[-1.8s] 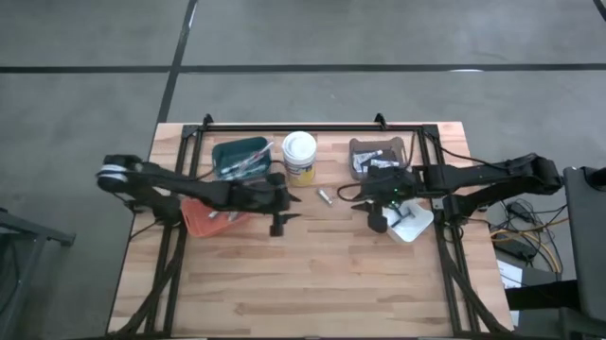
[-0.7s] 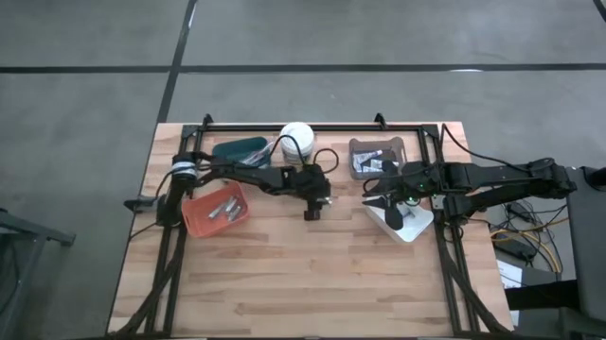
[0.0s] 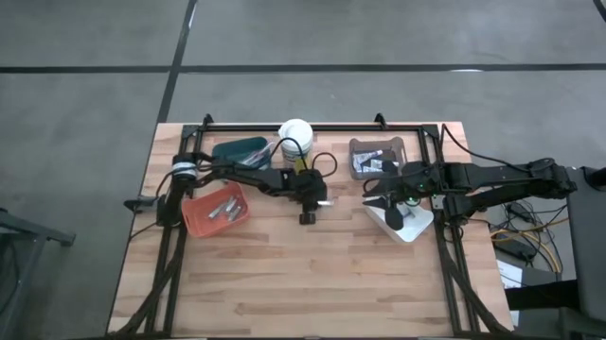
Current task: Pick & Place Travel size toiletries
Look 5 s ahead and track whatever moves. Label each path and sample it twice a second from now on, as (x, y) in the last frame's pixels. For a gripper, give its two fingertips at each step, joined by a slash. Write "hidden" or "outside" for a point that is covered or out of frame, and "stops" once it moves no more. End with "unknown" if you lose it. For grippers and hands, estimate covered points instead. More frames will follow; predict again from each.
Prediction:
small silver toiletry tube: (324, 203) (322, 207) (301, 202) (276, 200) (249, 199) (235, 197) (224, 194) (214, 189) (219, 207) stops
robot's left gripper: (320, 203)/(320, 207) (318, 205)/(318, 208) (300, 200)/(300, 203) (263, 195)/(263, 198) (243, 198)/(243, 201) (233, 197)/(233, 199) (219, 199)/(220, 201) (208, 193)/(210, 195) (208, 187)/(213, 192) (215, 177)/(220, 185) (238, 191)/(238, 203)
robot's right gripper: (363, 203)/(363, 198) (363, 209)/(362, 204) (371, 211)/(370, 206) stops

